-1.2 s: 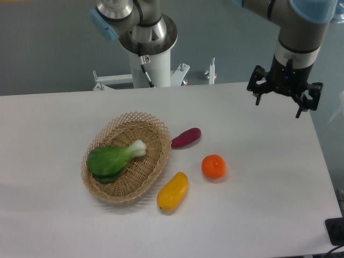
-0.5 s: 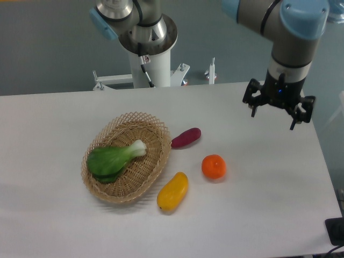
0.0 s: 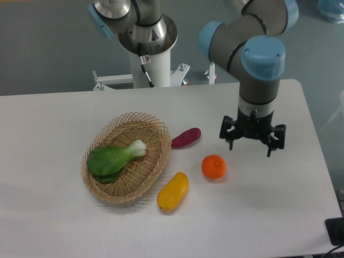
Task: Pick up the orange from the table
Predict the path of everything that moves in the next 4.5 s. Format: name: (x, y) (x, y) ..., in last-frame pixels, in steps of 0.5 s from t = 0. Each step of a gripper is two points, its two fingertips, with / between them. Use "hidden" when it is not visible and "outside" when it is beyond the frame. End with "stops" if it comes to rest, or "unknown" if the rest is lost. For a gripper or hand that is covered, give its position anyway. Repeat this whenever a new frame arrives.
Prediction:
orange: (214, 167) (214, 167) (214, 167) (214, 167) (214, 167) (214, 167) (217, 167) (226, 164) (251, 155) (264, 140)
gripper: (267, 153)/(233, 147) (241, 168)/(210, 164) (228, 166)/(200, 162) (232, 168)/(204, 164) (228, 170)/(200, 166) (228, 170)/(202, 166) (225, 170)/(204, 167) (232, 168)/(210, 165) (264, 161)/(239, 157) (278, 142)/(253, 135)

